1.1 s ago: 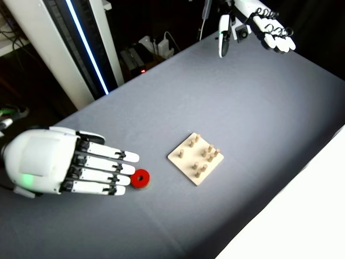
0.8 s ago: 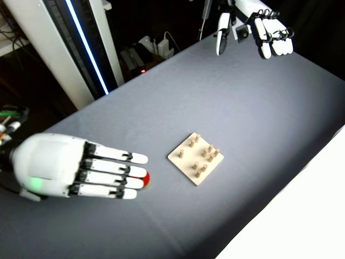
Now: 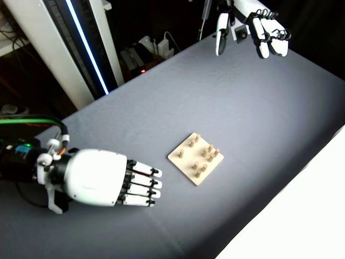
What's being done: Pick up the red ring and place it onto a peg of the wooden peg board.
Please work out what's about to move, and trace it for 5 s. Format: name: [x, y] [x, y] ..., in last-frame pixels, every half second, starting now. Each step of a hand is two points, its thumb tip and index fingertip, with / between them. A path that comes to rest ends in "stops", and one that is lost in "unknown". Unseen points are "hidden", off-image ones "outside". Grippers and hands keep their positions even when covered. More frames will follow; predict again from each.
left robot hand: [129, 169]/[160, 175] [130, 171]/[154, 177] [131, 172]/[148, 175] [130, 172]/[151, 176] [129, 172]/[155, 177] [129, 173]/[155, 179] [130, 174]/[148, 179] [133, 173]/[147, 176] [159, 153]/[174, 156] [174, 148]/[188, 149] [174, 150]/[189, 150]

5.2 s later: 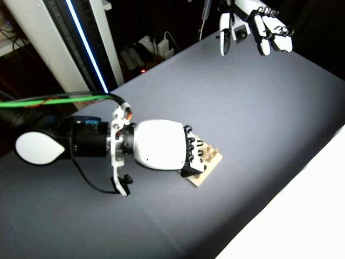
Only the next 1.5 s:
left robot hand: [174, 151]/[190, 151] [147, 132]/[167, 135] [120, 113]/[145, 119] [99, 97]/[127, 107]
right robot hand: [224, 54]/[266, 54] [221, 45]/[277, 40] [218, 35]/[287, 26] [216, 27]/[295, 15]

